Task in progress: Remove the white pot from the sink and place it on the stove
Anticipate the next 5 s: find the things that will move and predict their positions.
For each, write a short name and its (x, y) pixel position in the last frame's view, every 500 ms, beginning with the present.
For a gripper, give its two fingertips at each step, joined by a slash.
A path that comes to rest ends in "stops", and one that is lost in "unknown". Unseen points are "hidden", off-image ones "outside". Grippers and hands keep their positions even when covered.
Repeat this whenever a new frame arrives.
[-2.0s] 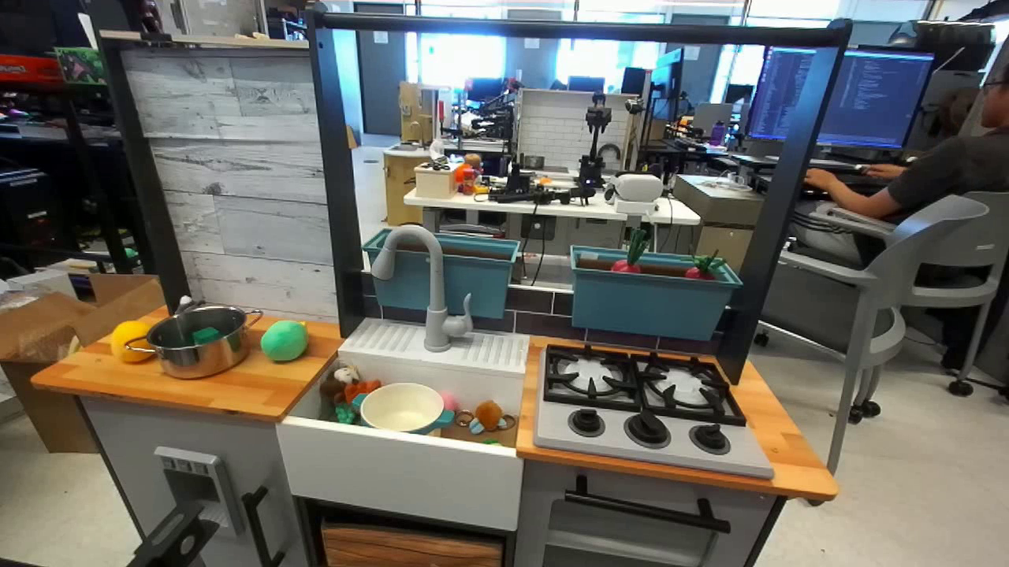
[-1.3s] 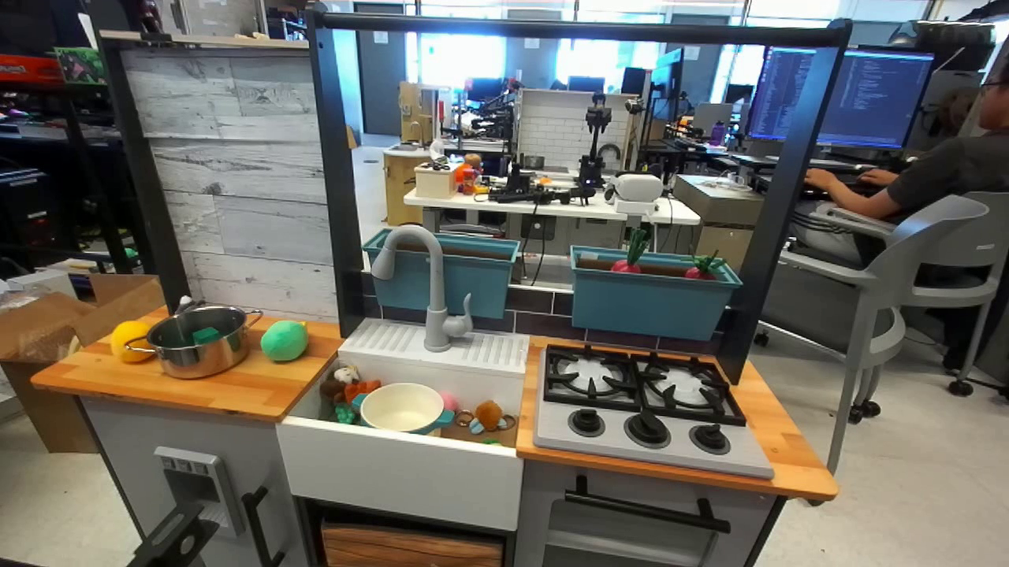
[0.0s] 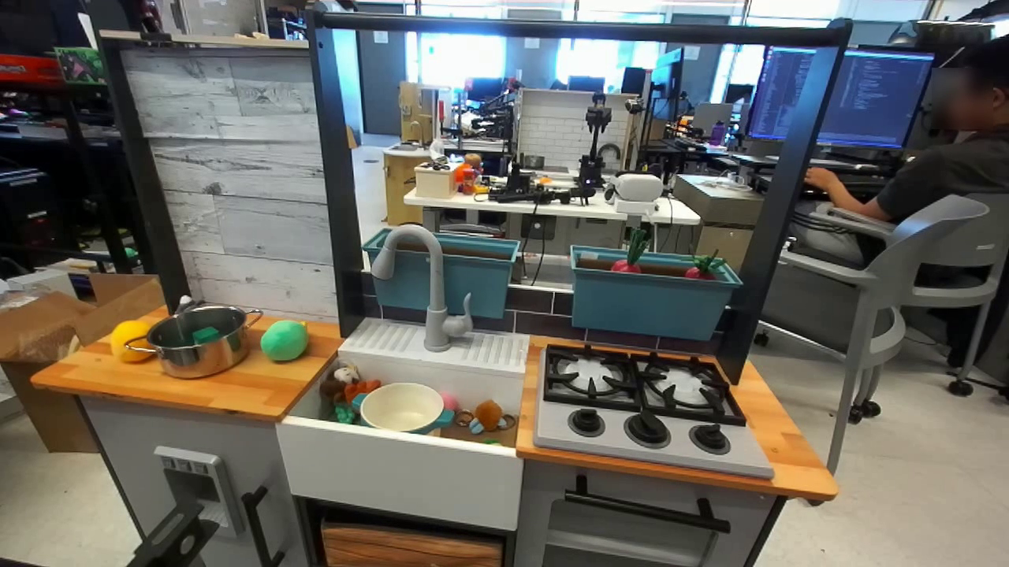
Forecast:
gripper: outside/(368, 4) (546, 136)/(453, 146) (499, 218)/(431, 220) (460, 287)/(397, 292) (458, 351)/(394, 359) (471, 396)/(406, 404) (459, 387)/(396, 390) (455, 406)/(391, 401) (453, 434)/(390, 422) (471, 420)/(414, 410) (477, 432)/(421, 422)

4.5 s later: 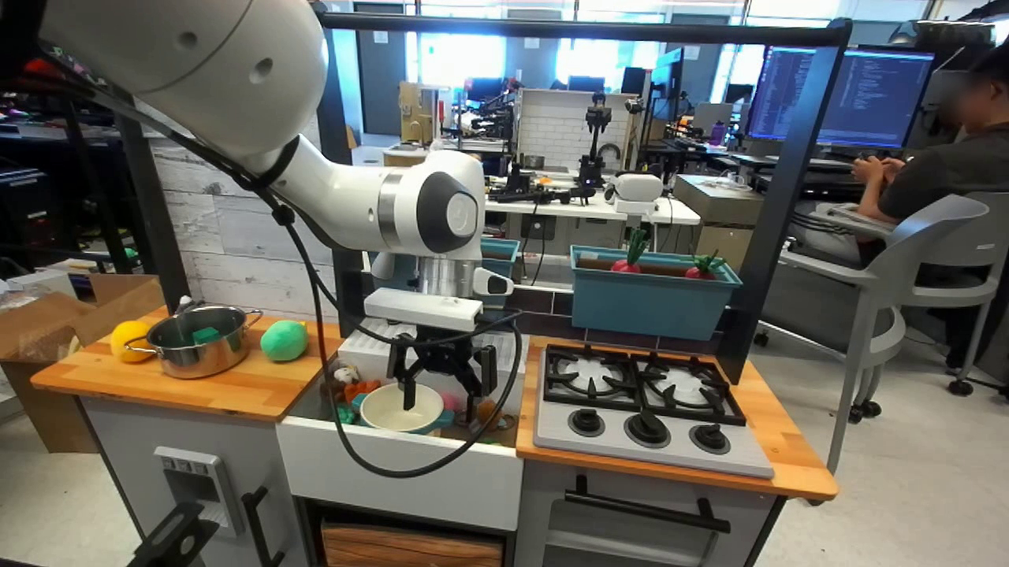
gripper: (469, 421)/(412, 410) (477, 431)/(421, 420) (475, 444)/(420, 432) (479, 441)/(424, 429) (485, 436)/(431, 427) (475, 439)/(421, 427) (470, 441)/(416, 425) (447, 442)/(396, 421) (437, 446)/(406, 433) (425, 440)/(416, 436) (415, 429)/(412, 428)

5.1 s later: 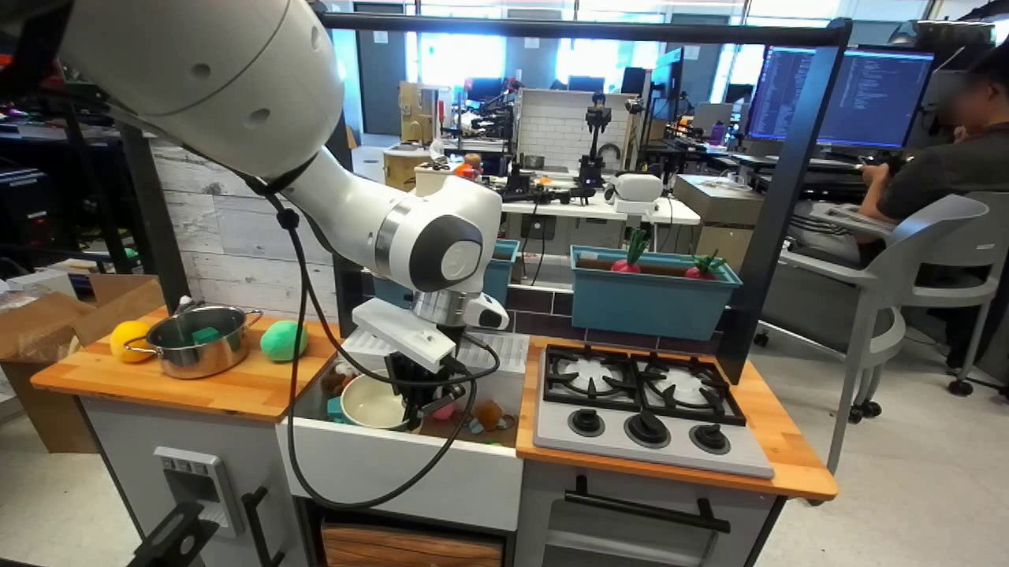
white pot with teal handles: (382, 408) (382, 357) (439, 334) (524, 310) (560, 312) (568, 327) (576, 342) (593, 351) (608, 355) (614, 358) (613, 362)
gripper: (413, 429)/(410, 427) (419, 376)/(416, 374) (471, 352)/(467, 349) (571, 333)/(567, 330) (625, 320)/(621, 317) (628, 342)/(624, 339) (613, 367)/(611, 365) (611, 378)/(608, 375) (632, 375)/(630, 372) (634, 382)/(625, 368) (636, 394)/(615, 358)

